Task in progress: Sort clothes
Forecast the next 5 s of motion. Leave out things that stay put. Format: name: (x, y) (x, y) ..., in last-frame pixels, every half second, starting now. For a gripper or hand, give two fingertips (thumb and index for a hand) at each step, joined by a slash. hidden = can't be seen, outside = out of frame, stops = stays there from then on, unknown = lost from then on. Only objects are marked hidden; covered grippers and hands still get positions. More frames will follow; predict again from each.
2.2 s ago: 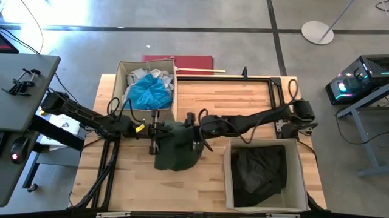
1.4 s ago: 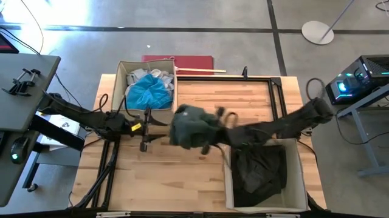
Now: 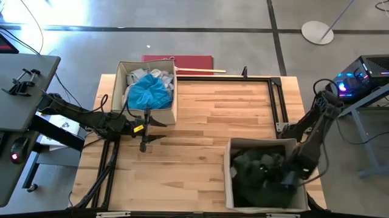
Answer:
robot's left gripper: (167, 127)/(166, 136) (167, 127)/(166, 136) (167, 127)/(166, 136) (167, 121)/(167, 130) (168, 113)/(169, 121) (156, 110)/(156, 119) (157, 128)/(157, 133) (159, 123)/(159, 123) (159, 128)/(159, 128) (157, 132)/(157, 132) (153, 128)/(153, 128)
robot's right gripper: (262, 179)/(262, 178) (255, 179)/(258, 176) (256, 175)/(262, 170) (254, 123)/(260, 115) (232, 111)/(233, 103) (240, 121)/(238, 114) (246, 123)/(244, 116) (244, 122)/(242, 115) (242, 123)/(240, 117) (241, 122)/(240, 116) (241, 127)/(239, 120)

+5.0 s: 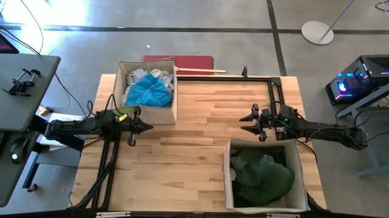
robot's right gripper: (241, 127)/(239, 120) (239, 127)/(238, 121) (240, 130)/(239, 124) (249, 124)/(247, 118) (245, 124)/(245, 118) (245, 129)/(244, 122) stops

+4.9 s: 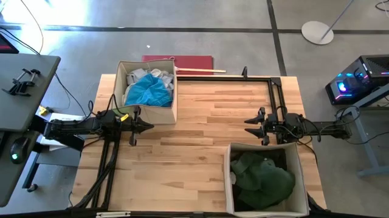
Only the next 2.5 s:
human hand: outside outside outside (0, 162)/(2, 152) (1, 156)/(9, 146) (2, 153)/(12, 142)

